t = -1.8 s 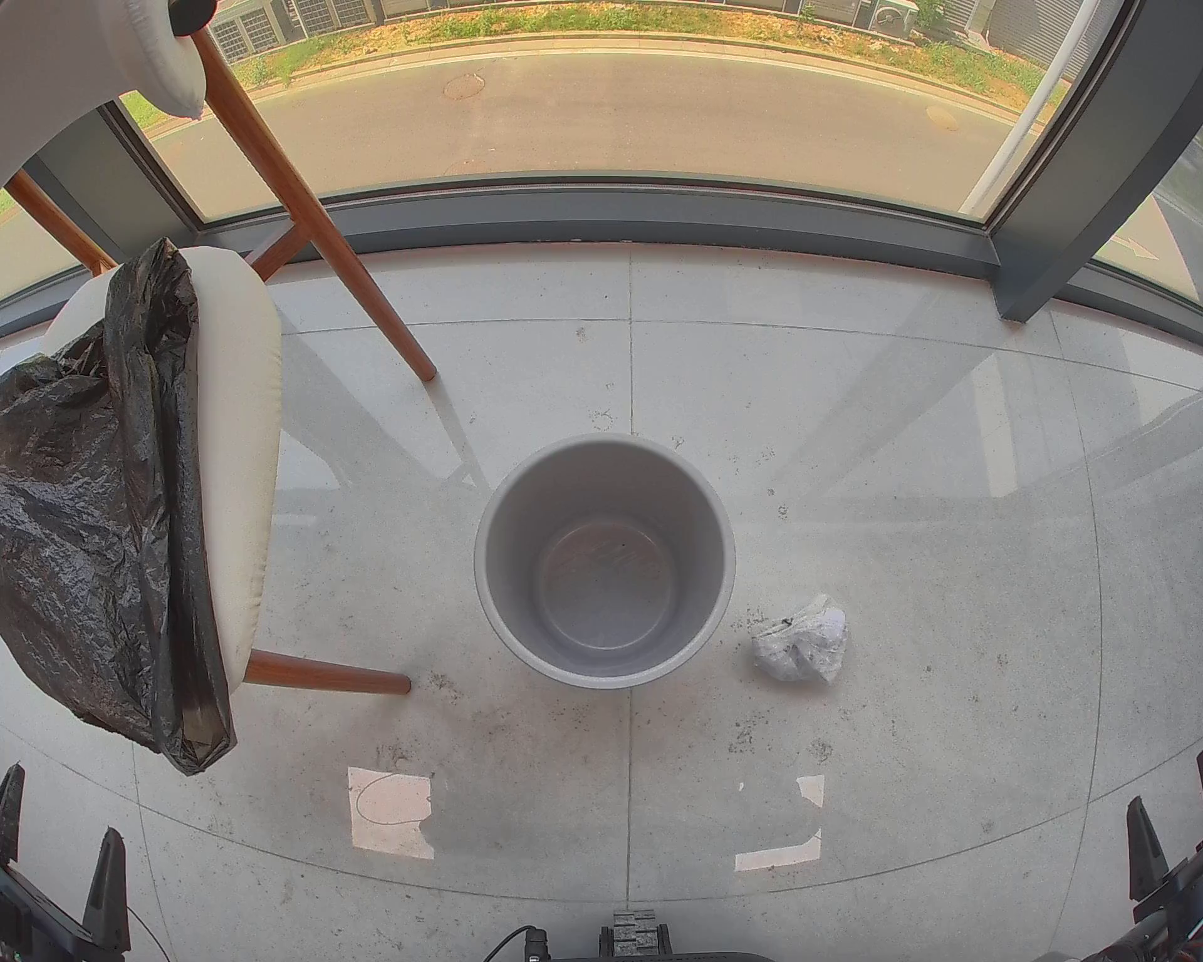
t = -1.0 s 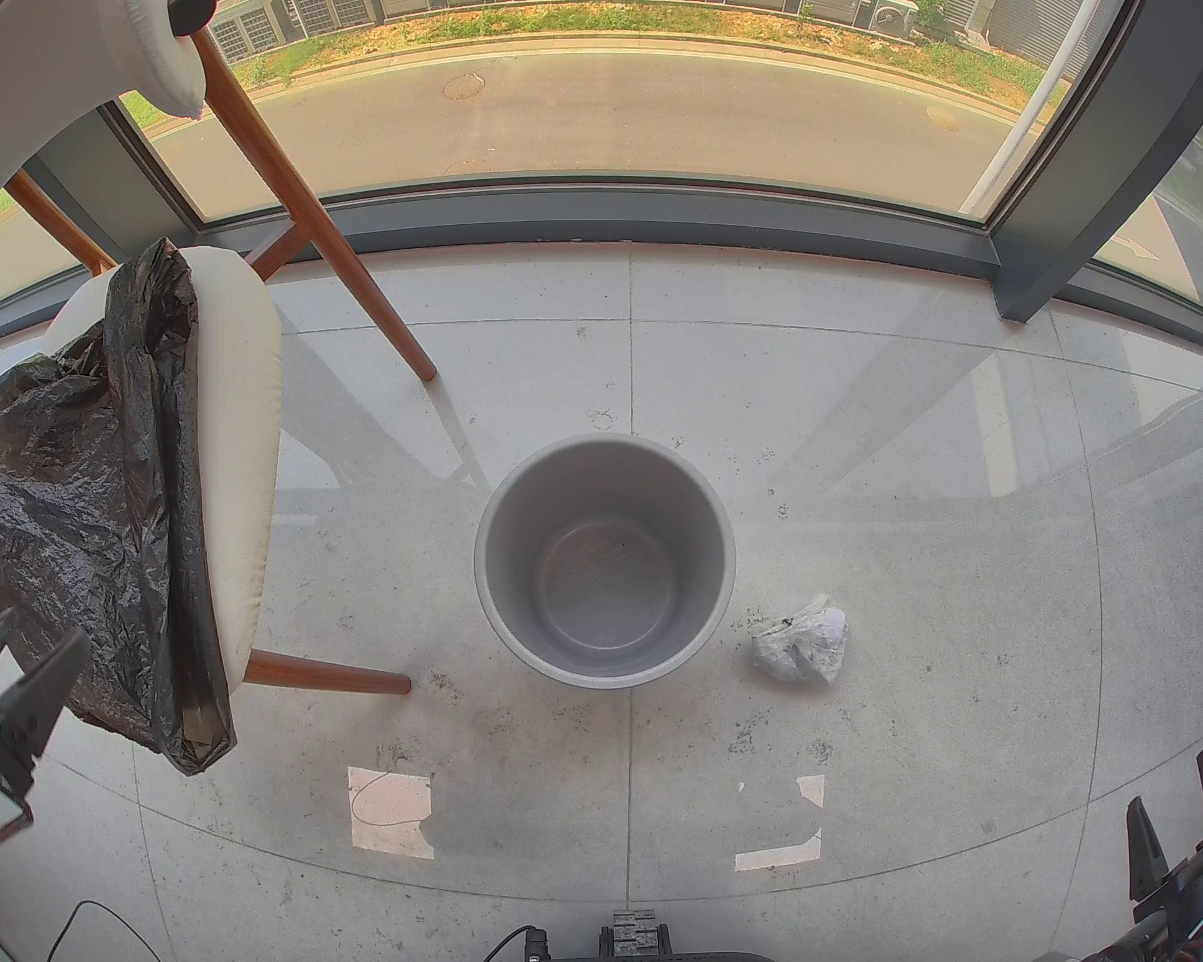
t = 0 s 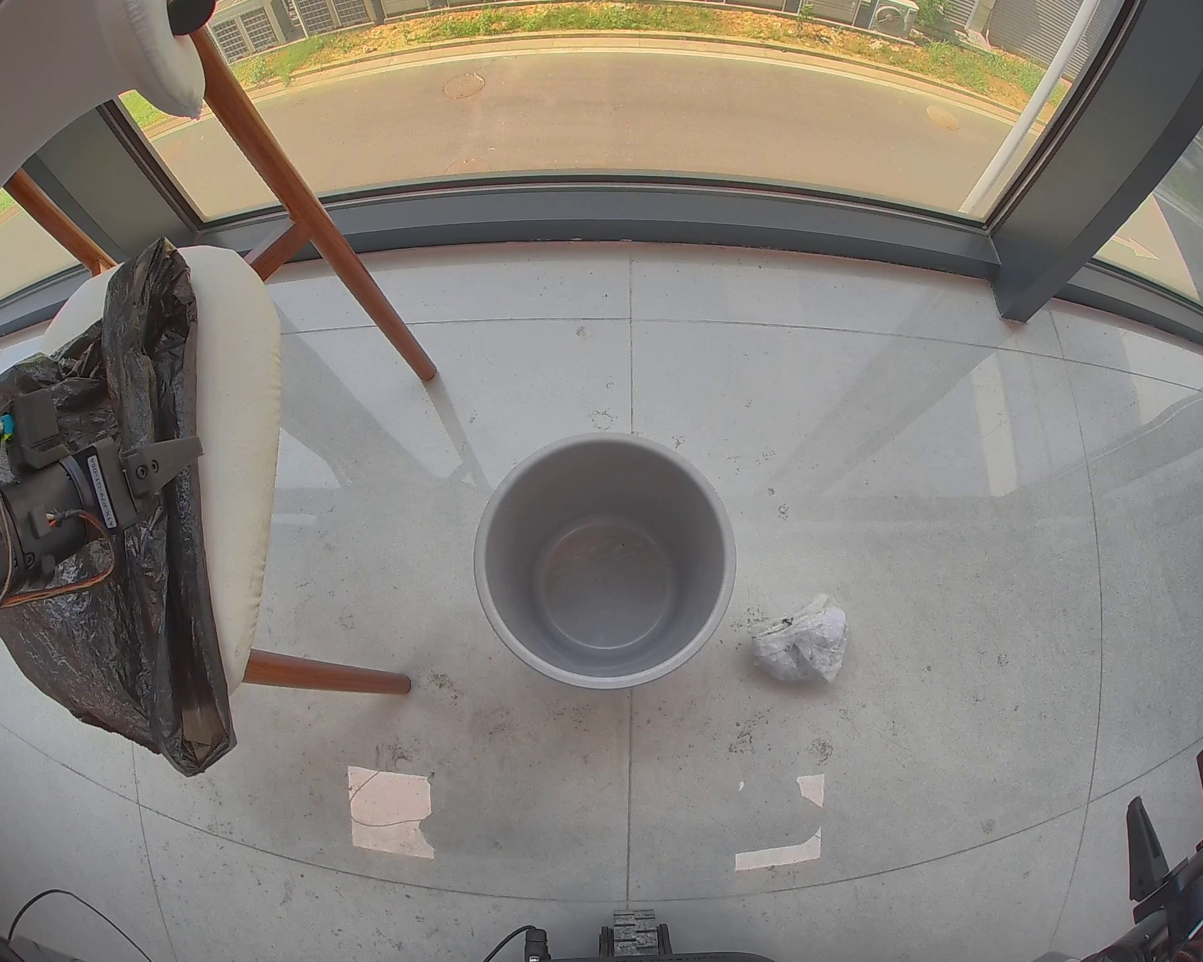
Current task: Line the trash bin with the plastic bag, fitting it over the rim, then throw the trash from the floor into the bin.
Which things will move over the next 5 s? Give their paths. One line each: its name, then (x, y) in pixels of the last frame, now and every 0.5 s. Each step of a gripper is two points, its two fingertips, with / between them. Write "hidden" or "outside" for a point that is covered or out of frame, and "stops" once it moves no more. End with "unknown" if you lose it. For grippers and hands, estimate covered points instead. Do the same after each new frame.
black plastic bag: (113, 515) (113, 515) (113, 504) (120, 504) (169, 470) (324, 477) (474, 495) (581, 545) (609, 589) (601, 586) (592, 584)
robot's left gripper: (121, 474)/(196, 446) (155, 463)/(183, 452) (156, 437)/(161, 435) (152, 459)/(156, 459) (209, 446)/(212, 447) (366, 479)/(371, 482) (590, 540)/(598, 544) (671, 565)/(678, 568) (651, 599)/(659, 603) (636, 601)/(644, 605) (626, 593)/(634, 597)
robot's right gripper: (1136, 800)/(1199, 758) (1136, 800)/(1199, 758) (1136, 800)/(1199, 758) (1136, 800)/(1199, 758) (1135, 800)/(1198, 759) (1130, 805)/(1195, 760) (1130, 807)/(1194, 760) (1129, 807)/(1194, 760) (1188, 753)/outside (1140, 730)/(1151, 677) (874, 539)/(938, 549)

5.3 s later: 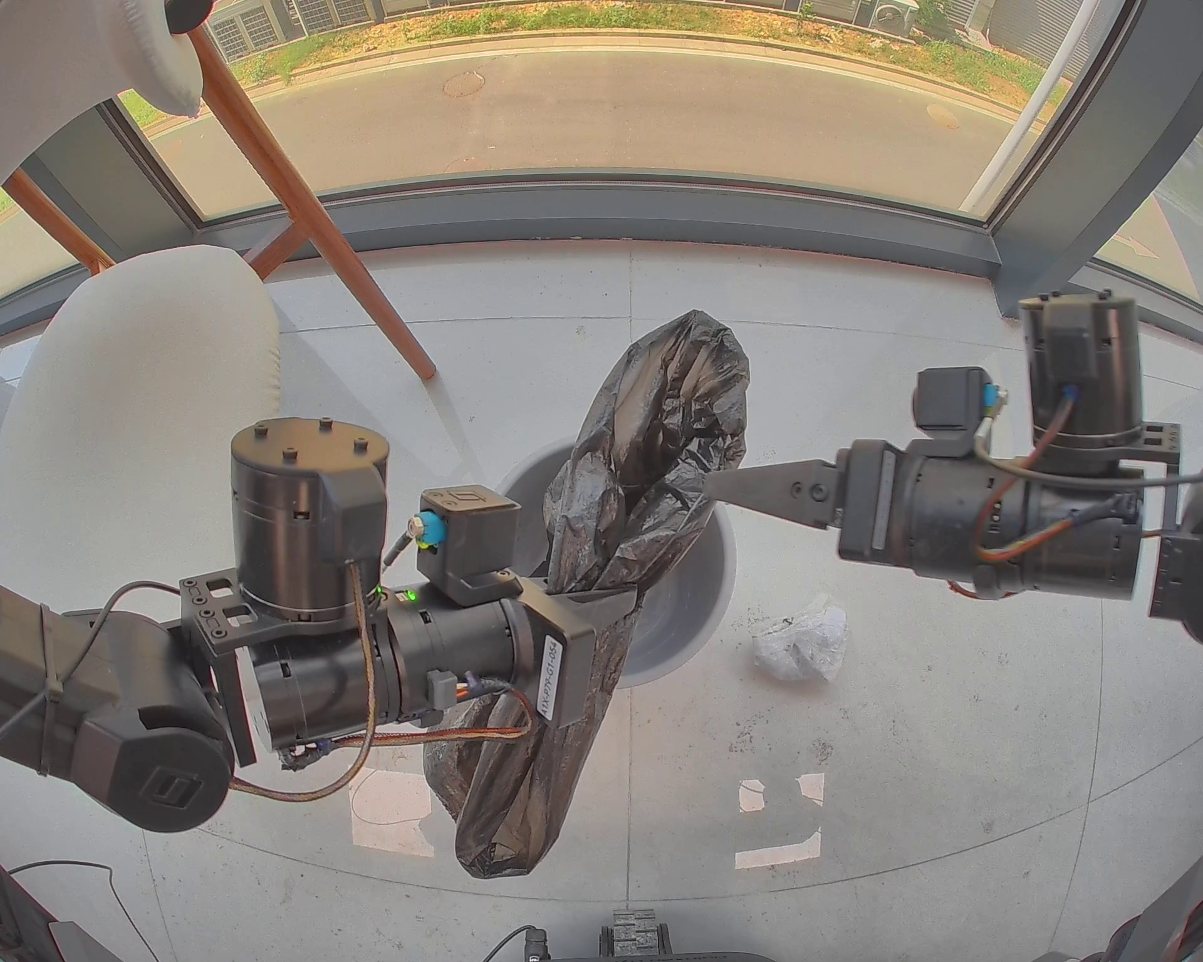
black plastic bag: (586, 582) (589, 590) (598, 592) (615, 588) (633, 583) (647, 579) (648, 574) (650, 562) (632, 542) (621, 527) (621, 528)
robot's left gripper: (623, 592)/(631, 596) (624, 590)/(632, 594) (645, 578)/(653, 582) (679, 603)/(686, 606) (640, 587)/(697, 611) (635, 592)/(728, 632) (675, 614)/(679, 616) (659, 543)/(664, 544) (543, 468)/(547, 469) (512, 430)/(516, 430) (515, 439)/(519, 438)
robot's right gripper: (711, 488)/(806, 512) (634, 468)/(735, 493) (697, 487)/(702, 488) (727, 496)/(731, 496) (738, 493)/(742, 493) (735, 499)/(739, 499) (738, 502)/(742, 502) (755, 498)/(758, 498) (762, 473)/(765, 473) (757, 442)/(763, 441) (719, 511)/(794, 500)

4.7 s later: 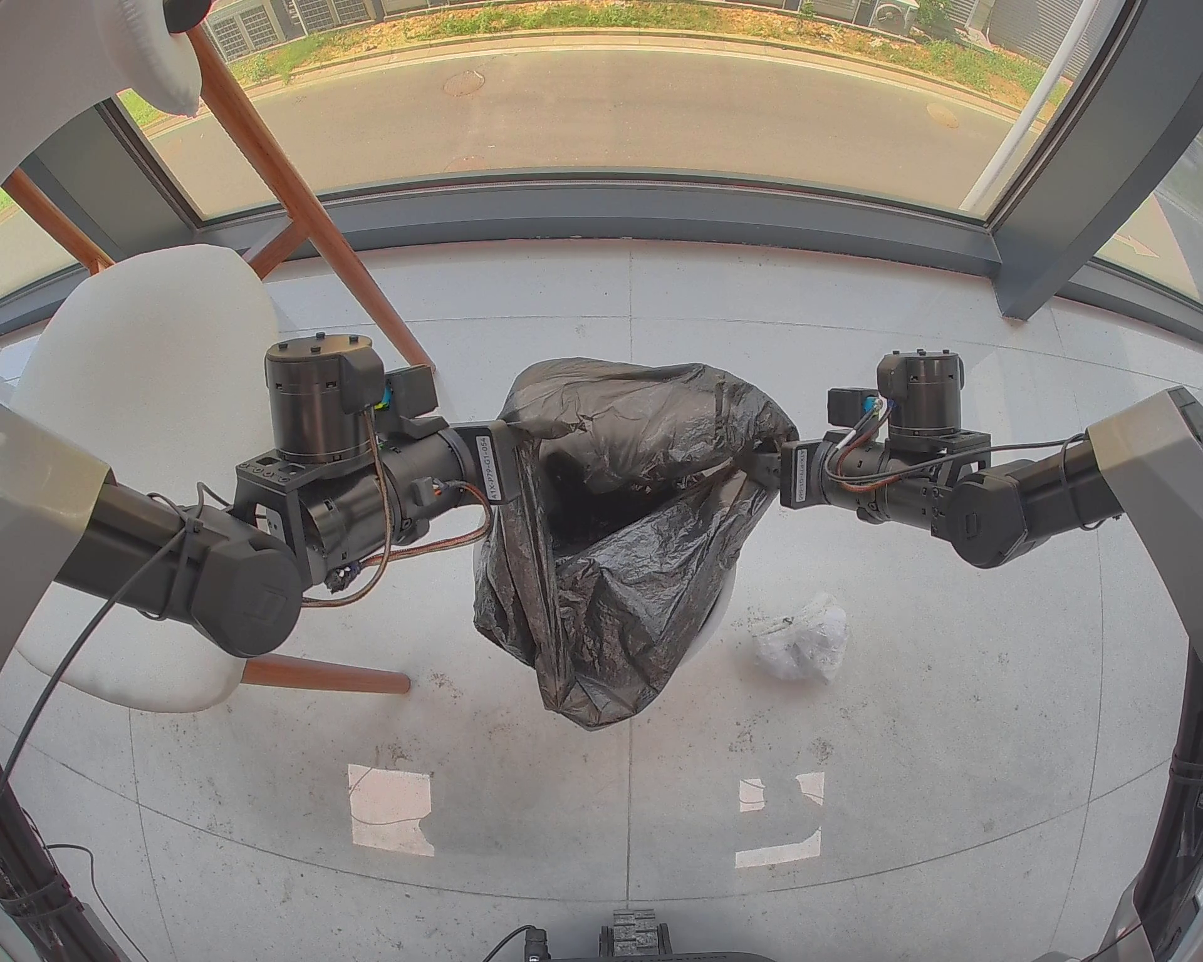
robot's left gripper: (513, 432)/(518, 432) (520, 442)/(525, 442) (526, 444)/(530, 444) (525, 451)/(529, 451) (526, 453)/(530, 453) (526, 453)/(531, 453) (526, 453)/(531, 453) (525, 453)/(529, 452) (506, 470)/(511, 470) (441, 477)/(446, 476) (432, 506)/(436, 506)
robot's right gripper: (735, 460)/(788, 454) (689, 529)/(768, 531) (648, 561)/(732, 563) (672, 558)/(681, 559) (701, 553)/(729, 553) (692, 578)/(774, 578) (650, 552)/(734, 585) (637, 543)/(701, 568) (717, 537)/(721, 538) (781, 542)/(785, 542) (739, 573)/(790, 575)

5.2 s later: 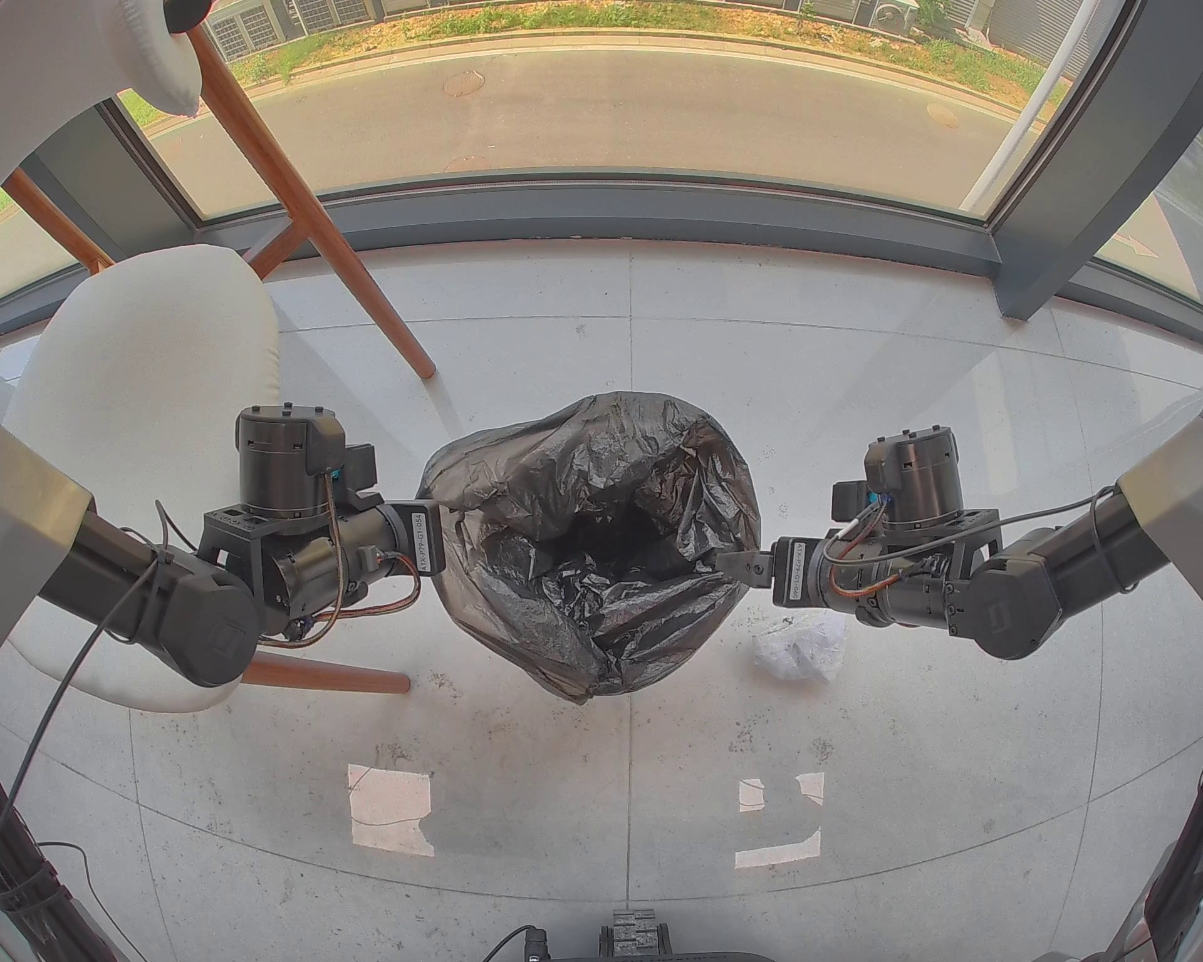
black plastic bag: (598, 543) (615, 562) stops
crumpled white trash: (801, 643) (801, 643) (801, 643) (801, 643) (801, 643) (801, 643) (802, 646) (791, 609) (771, 544) (736, 495) (638, 508)
robot's left gripper: (429, 514)/(433, 514) (394, 493)/(481, 491) (423, 469)/(523, 471) (441, 466)/(543, 480) (441, 452)/(545, 475) (437, 452)/(541, 475) (436, 456)/(540, 480) (432, 454)/(536, 477) (410, 443)/(518, 468) (400, 418)/(511, 451) (395, 407)/(507, 442)
robot's right gripper: (721, 564)/(805, 567) (770, 514)/(848, 525) (908, 581)/(973, 587) (895, 590)/(955, 592) (823, 613)/(883, 610) (798, 621)/(858, 618) (792, 616)/(849, 614) (819, 607)/(826, 606) (871, 506)/(877, 506) (746, 425)/(755, 424) (634, 461)/(643, 459)

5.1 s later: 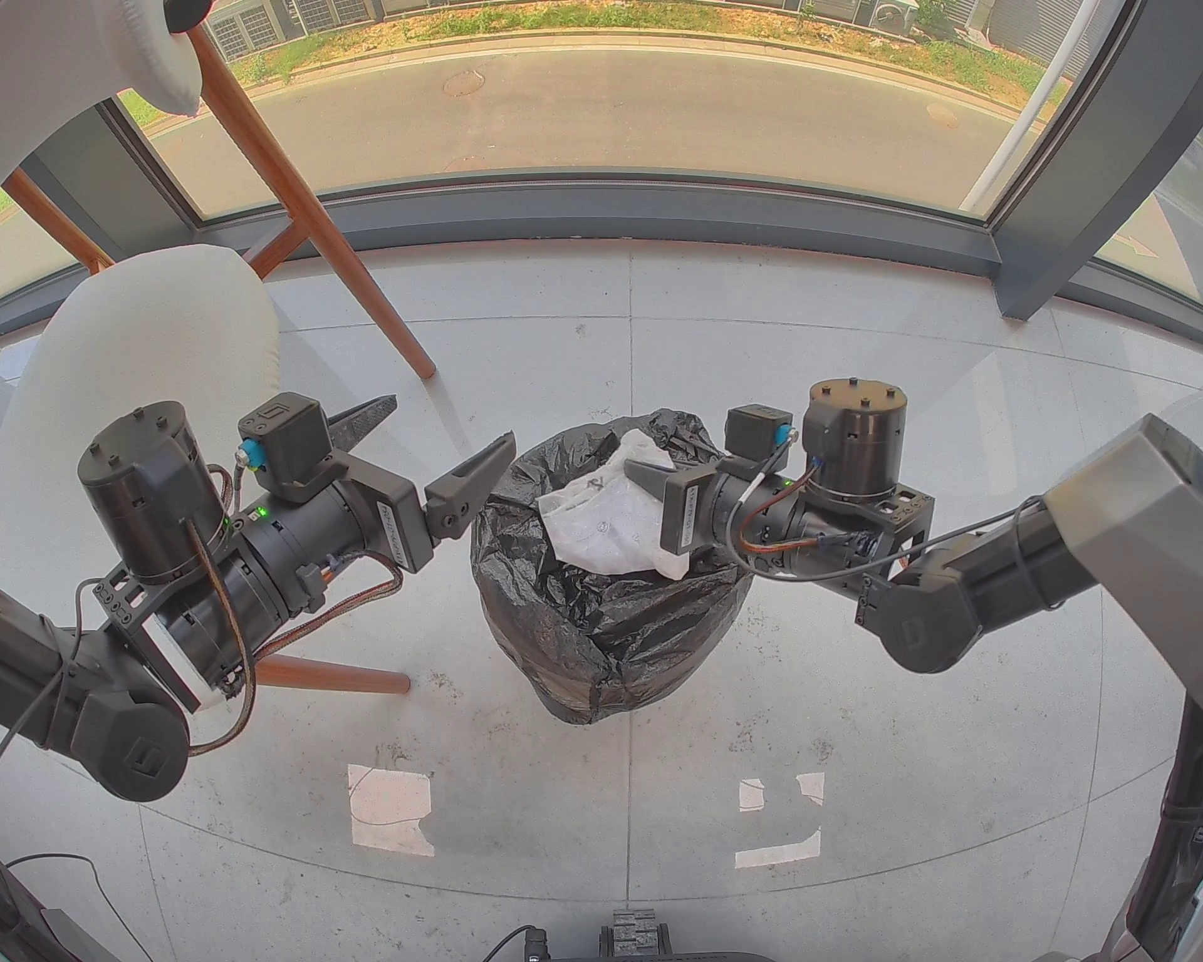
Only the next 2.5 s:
crumpled white trash: (618, 511) (622, 564) (632, 558) stops
robot's left gripper: (394, 407)/(506, 442) (386, 399)/(499, 433) (282, 384)/(391, 410) (61, 501)/(144, 525) (72, 780)/(160, 835) (65, 811)/(153, 859)
robot's right gripper: (628, 468)/(637, 466) (601, 479)/(681, 460) (856, 340)/(932, 347) (1137, 494)/(1186, 486) (1141, 760)/(1201, 715) (1129, 804)/(1194, 761)

